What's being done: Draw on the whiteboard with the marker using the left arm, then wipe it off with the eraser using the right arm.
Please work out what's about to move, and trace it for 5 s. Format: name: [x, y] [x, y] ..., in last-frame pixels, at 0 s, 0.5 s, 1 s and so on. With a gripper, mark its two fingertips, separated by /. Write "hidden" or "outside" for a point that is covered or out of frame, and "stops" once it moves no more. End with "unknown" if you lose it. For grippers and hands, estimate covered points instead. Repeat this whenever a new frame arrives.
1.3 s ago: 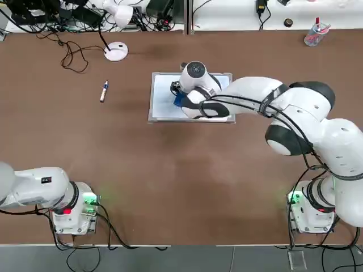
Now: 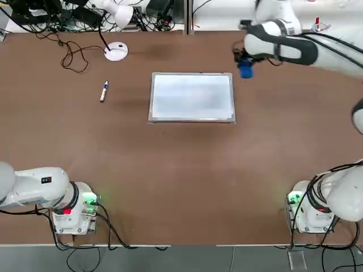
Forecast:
blue eraser: [245, 67] [271, 78] [294, 81] [309, 86] [305, 91] [302, 93] stops
right gripper: [238, 65]/[252, 65] [264, 78]/[277, 75] [287, 80]/[300, 78] [303, 84]/[315, 84] [299, 90]/[311, 90] [296, 92]/[308, 92] [293, 92]/[309, 93] [290, 89]/[312, 92] [278, 73]/[299, 77] [274, 46]/[296, 49] [293, 26]/[317, 26]

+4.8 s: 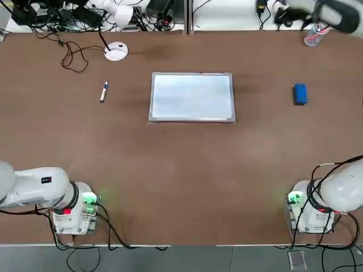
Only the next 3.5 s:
right gripper: [278, 28]/[302, 29] [311, 23]/[335, 23] [319, 22]/[345, 24] [318, 22]/[344, 23] [317, 21]/[344, 21] [319, 15]/[346, 17] [325, 9]/[352, 11] [327, 7]/[354, 10]

